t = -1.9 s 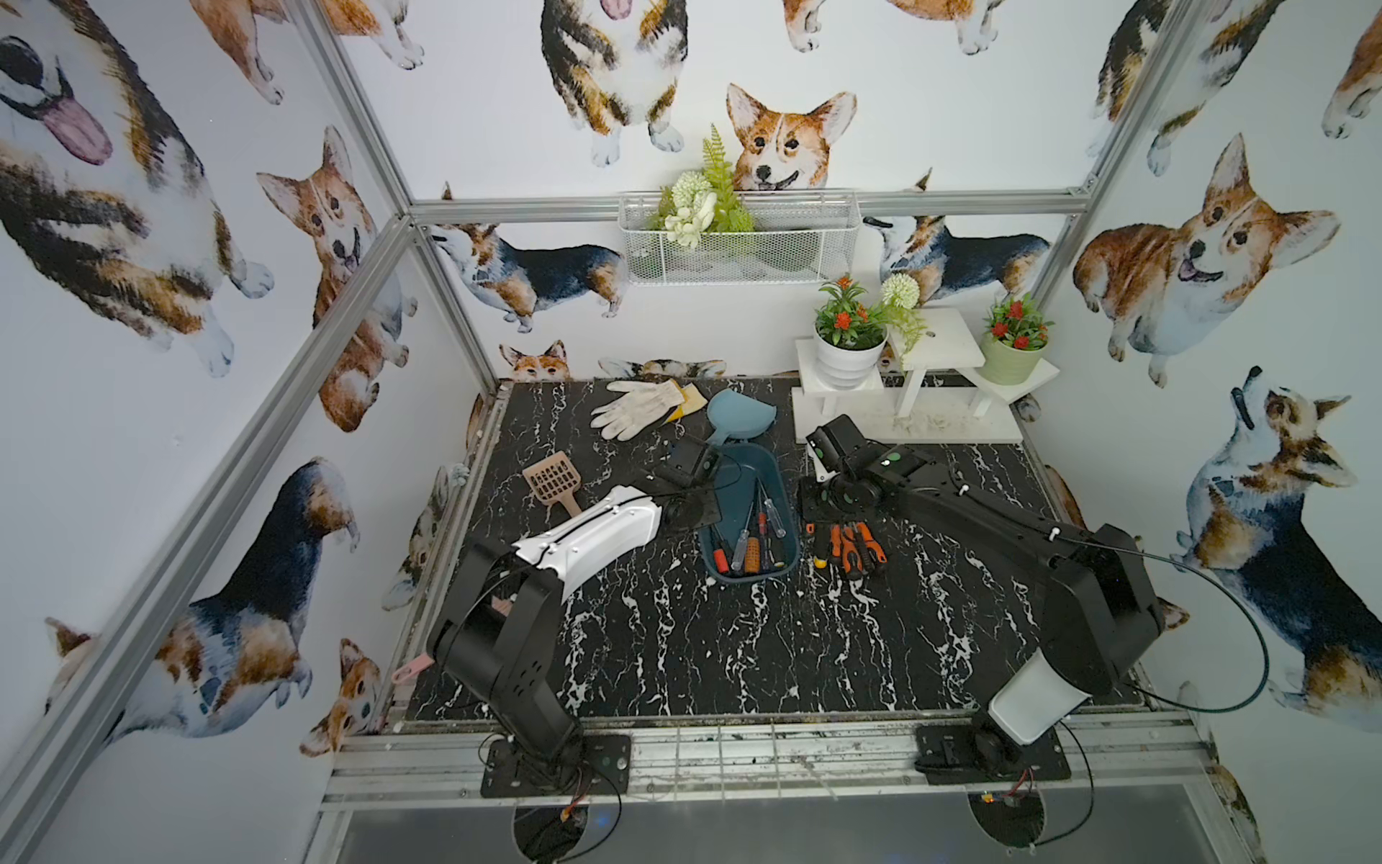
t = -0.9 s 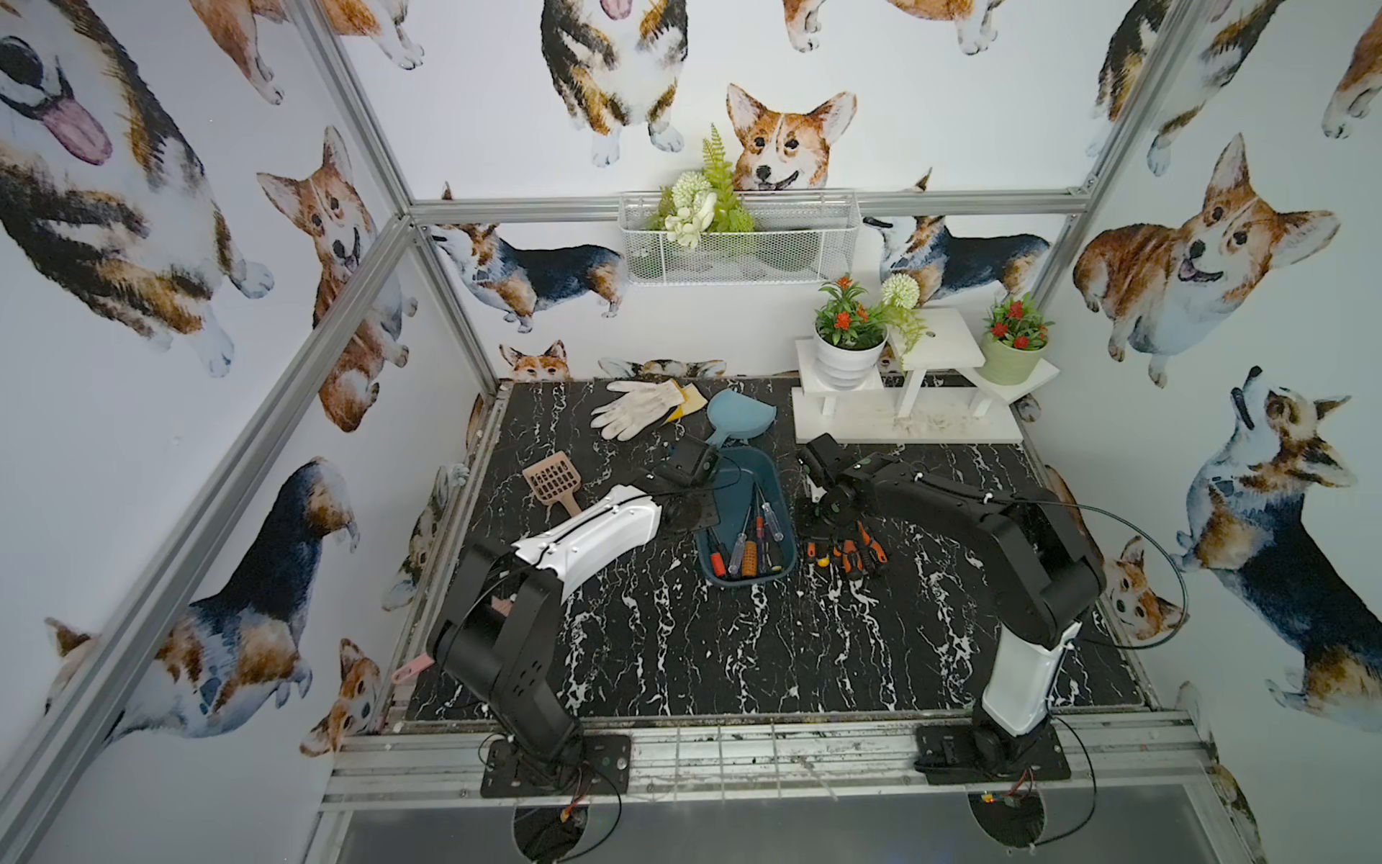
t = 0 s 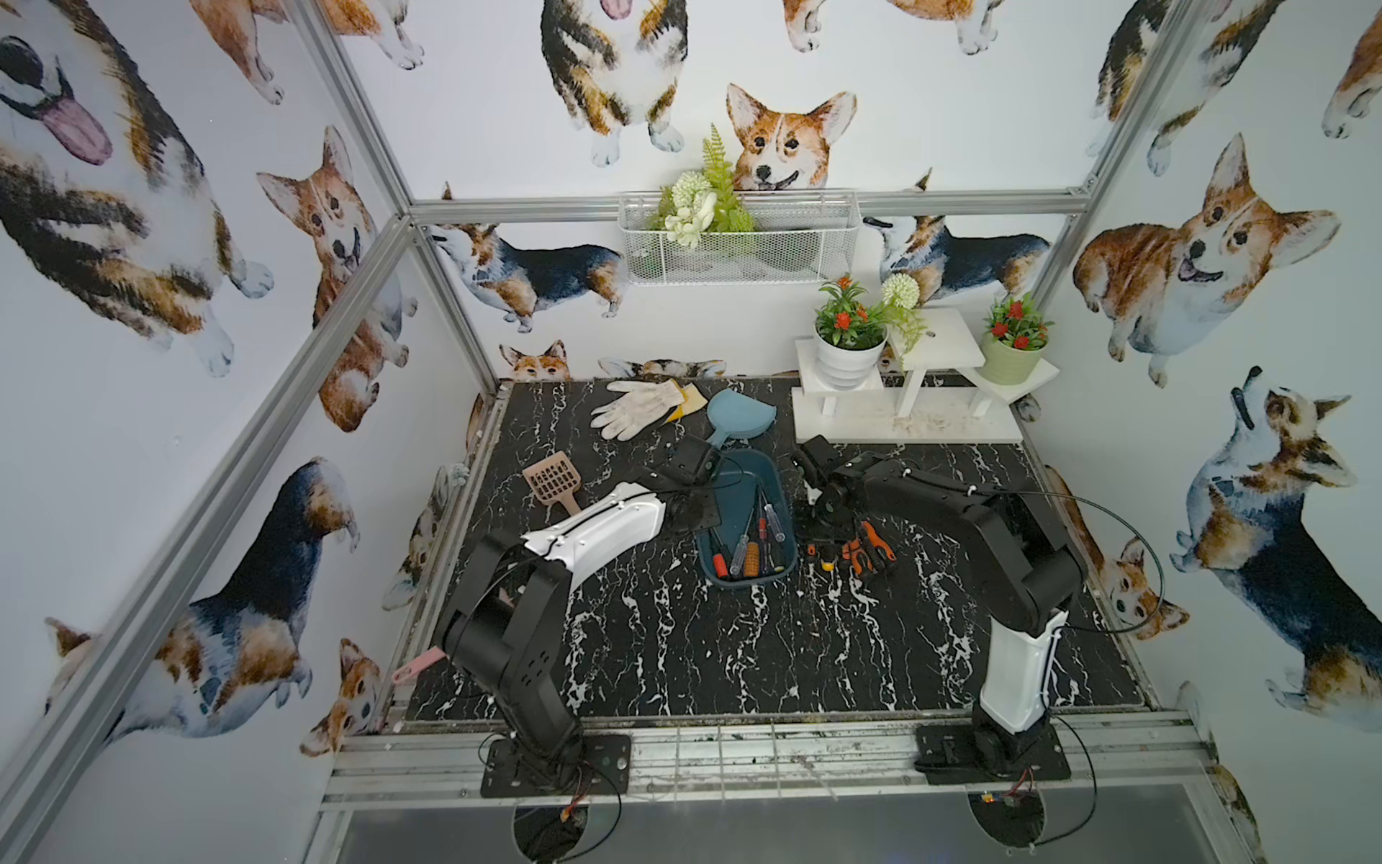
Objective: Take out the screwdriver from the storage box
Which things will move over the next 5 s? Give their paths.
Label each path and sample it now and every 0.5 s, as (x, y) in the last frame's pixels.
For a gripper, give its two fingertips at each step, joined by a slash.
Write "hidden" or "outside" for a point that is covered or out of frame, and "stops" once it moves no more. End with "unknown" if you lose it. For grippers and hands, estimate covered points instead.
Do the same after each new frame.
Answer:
clear-handled screwdriver: (773, 521) (773, 521) (773, 518) (771, 519) (771, 522) (771, 525) (771, 525) (772, 522) (775, 516) (777, 510) (806, 504)
right gripper: (803, 540)/(818, 540) (803, 529)/(821, 529) (801, 516)/(818, 516) (784, 519)/(802, 519) (773, 526)/(791, 526) (762, 534)/(780, 534) (764, 534)/(776, 534) (766, 530)/(777, 530) (769, 525)/(780, 525) (773, 518)/(784, 518) (799, 512)/(810, 512)

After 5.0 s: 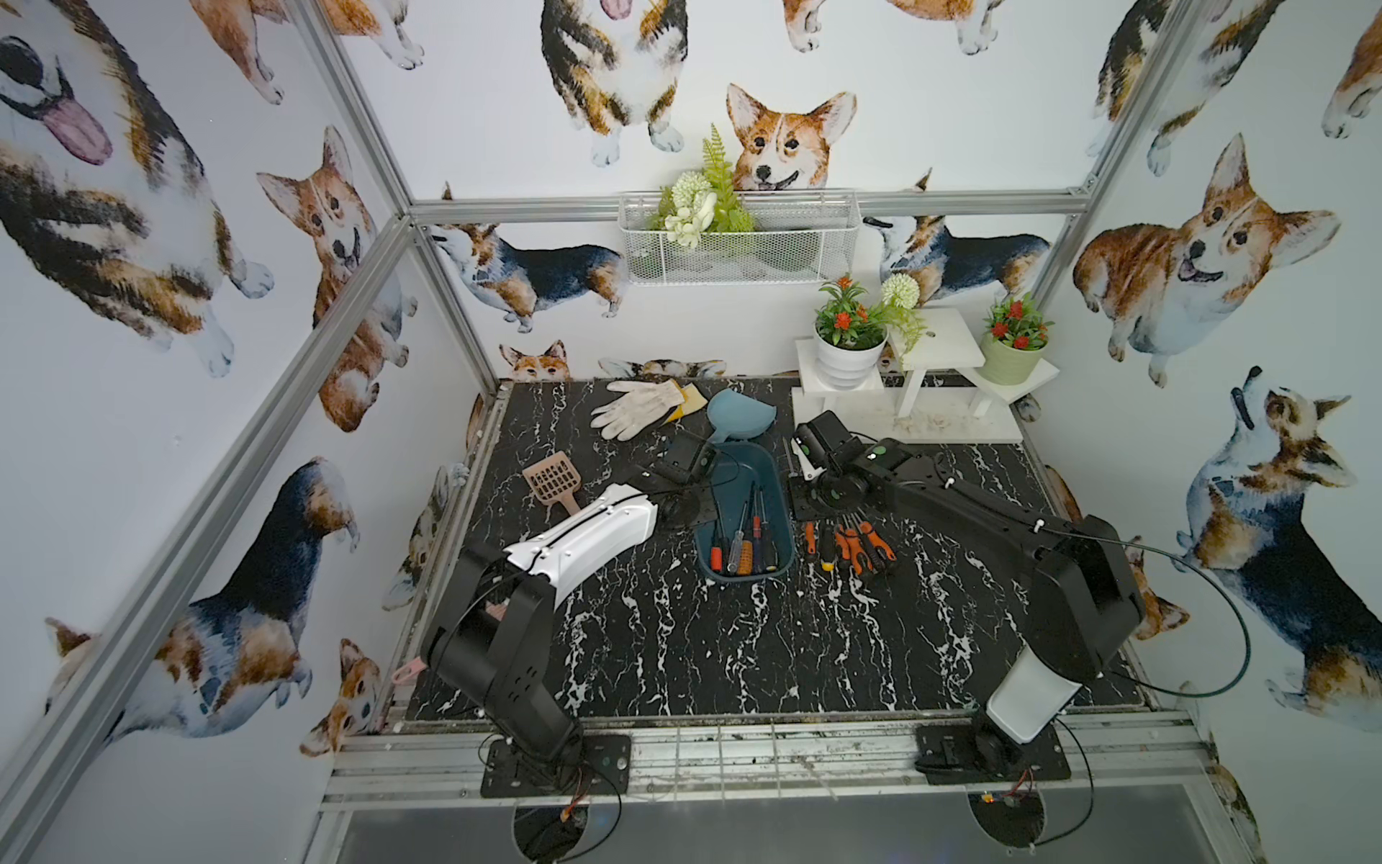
clear-handled screwdriver: (808, 503) (814, 516) (821, 529) stops
right gripper: (801, 512)/(812, 512) (809, 524)/(819, 524) (816, 536)/(827, 536) (817, 543)/(828, 543) (815, 544)/(829, 544) (814, 542)/(831, 542) (813, 537)/(830, 537) (797, 524)/(814, 524) (765, 528)/(783, 530) (741, 536)/(758, 538) (731, 542)/(748, 544)

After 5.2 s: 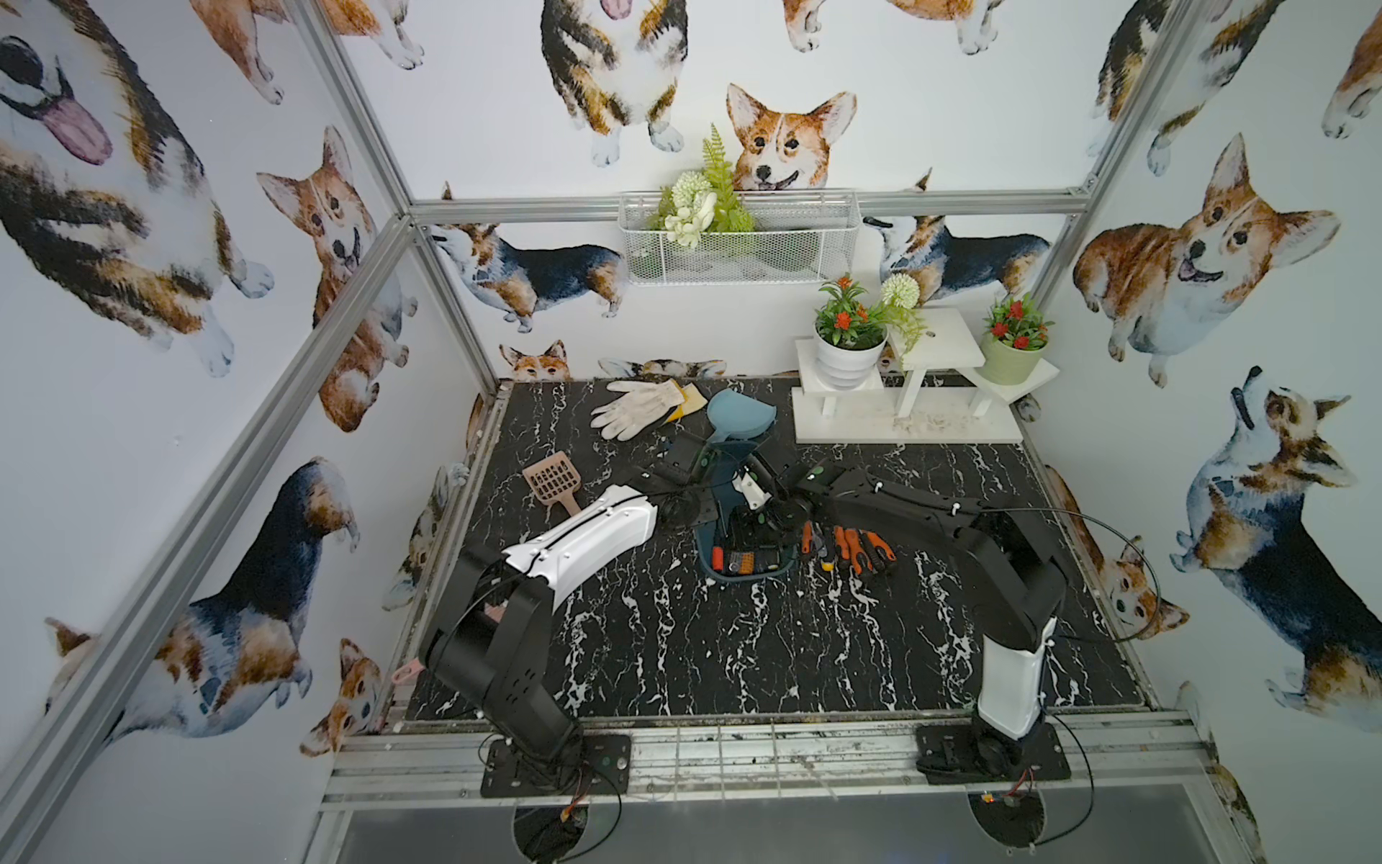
grey-handled screwdriver: (736, 544) (734, 546) (733, 545) (733, 544) (734, 543) (735, 540) (738, 538) (749, 530) (770, 518) (796, 512) (815, 522)
right gripper: (730, 544)/(747, 546) (728, 546)/(745, 549) (725, 545)/(742, 547) (725, 544)/(743, 546) (728, 544)/(743, 546) (729, 542)/(741, 544) (732, 540)/(743, 543) (745, 533)/(755, 535) (765, 520)/(776, 522) (791, 511)/(802, 513) (810, 521)/(821, 522)

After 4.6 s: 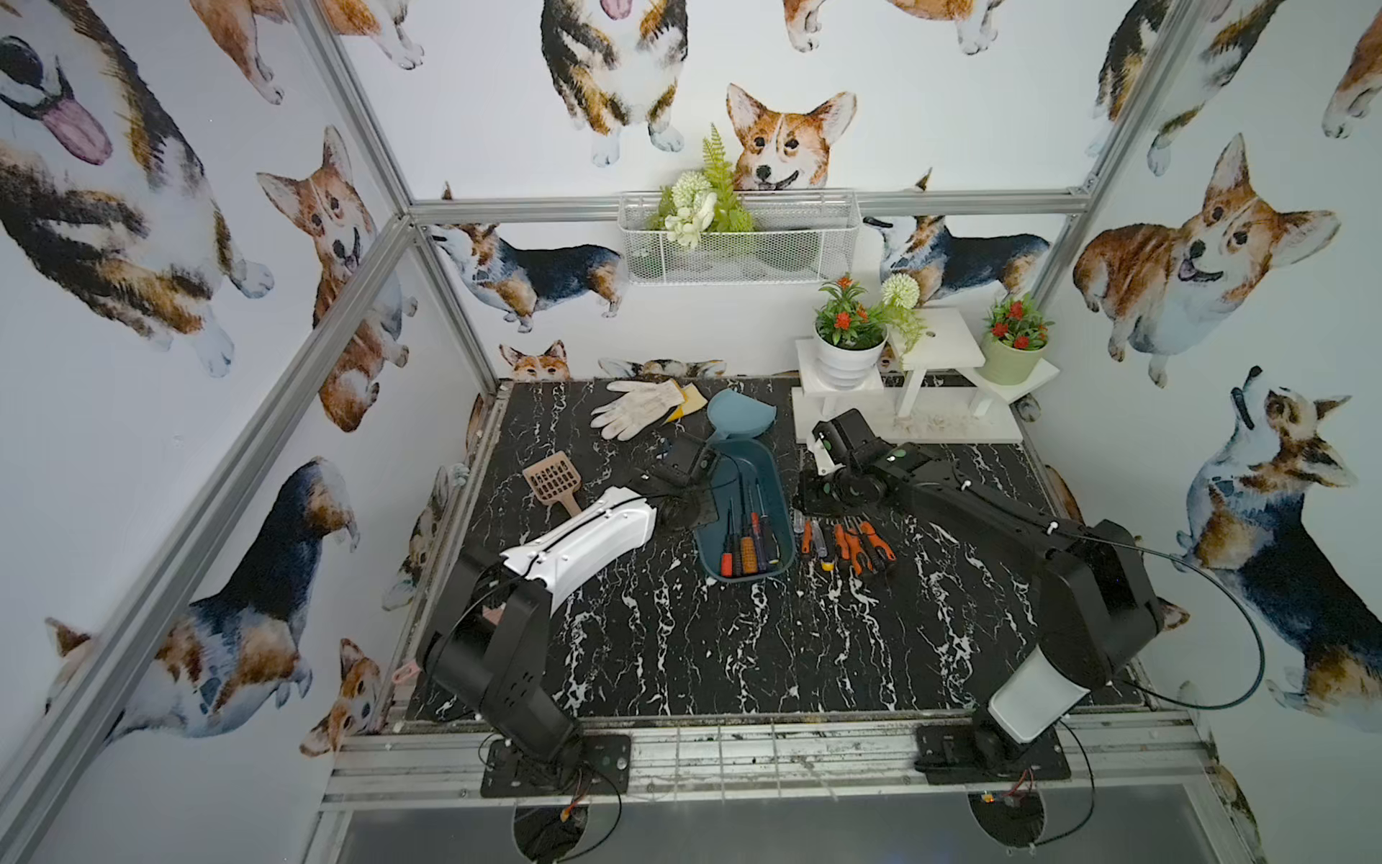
grey-handled screwdriver: (801, 512) (819, 524) (837, 537) stops
right gripper: (797, 510)/(808, 512) (814, 523)/(824, 524) (830, 537)/(841, 537) (831, 542)/(844, 542) (829, 542)/(846, 542) (825, 532)/(842, 532) (821, 521)/(838, 521) (786, 530)/(803, 531) (748, 540)/(766, 541) (733, 547)/(750, 550) (726, 553)/(744, 556)

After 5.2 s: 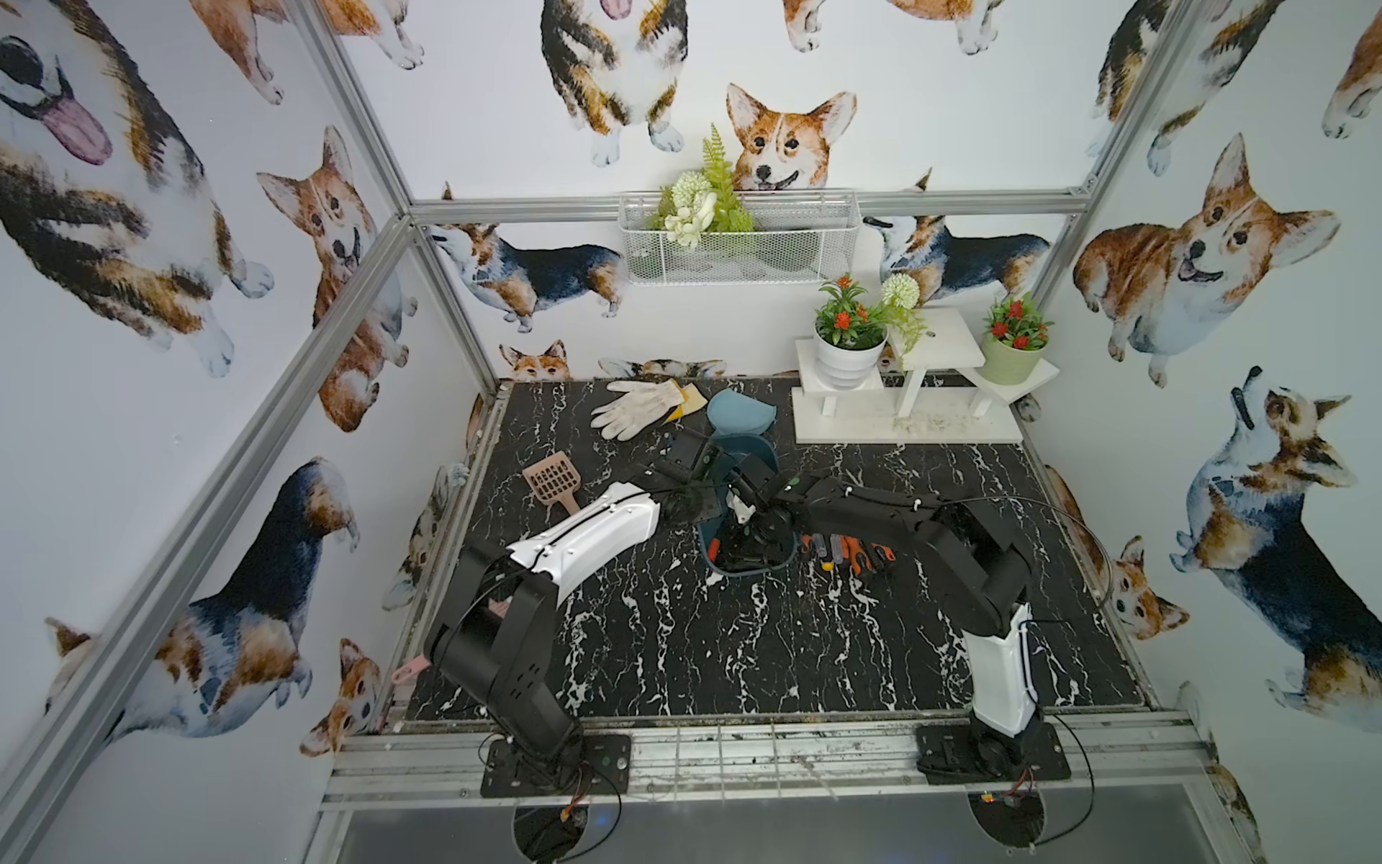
right gripper: (723, 555)/(741, 559) (726, 552)/(741, 556) (736, 544)/(749, 546) (754, 538)/(764, 541) (786, 536)/(796, 538) (828, 537)/(838, 540) (848, 545)/(859, 547) (846, 549)/(860, 551) (842, 549)/(859, 551) (821, 540)/(838, 542) (799, 531)/(816, 533)

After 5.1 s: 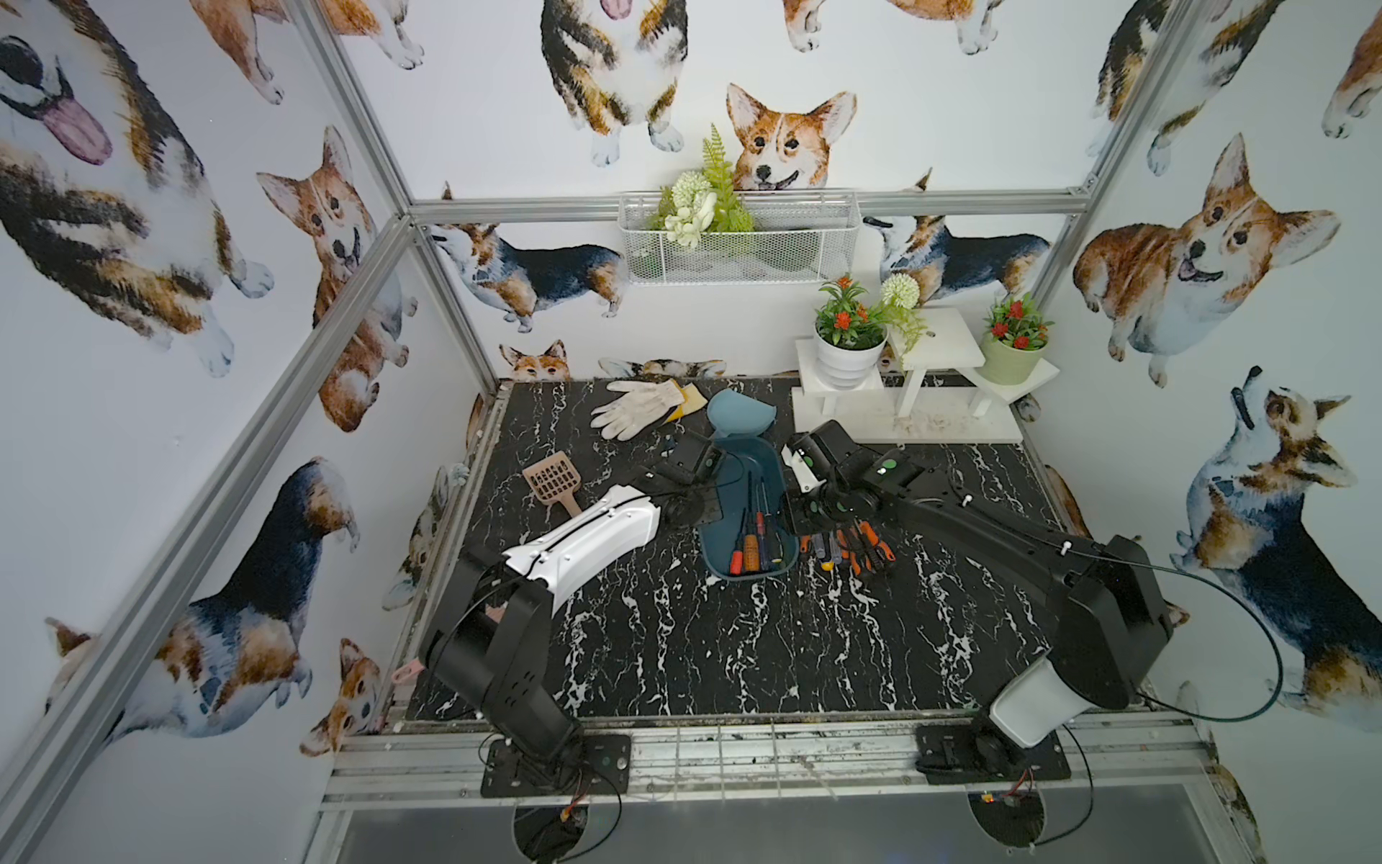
large orange-handled screwdriver: (749, 536) (751, 538) (748, 538) (746, 538) (749, 538) (752, 537) (767, 532) (788, 523) (836, 534) (845, 540) (833, 544)
right gripper: (795, 529)/(812, 531) (759, 540)/(776, 542) (743, 549)/(761, 551) (738, 551)/(754, 553) (743, 551)/(756, 553) (745, 549)/(758, 551) (760, 540)/(773, 542) (782, 529)/(795, 531) (829, 534)/(842, 536) (838, 541)/(851, 543) (827, 542)/(840, 544)

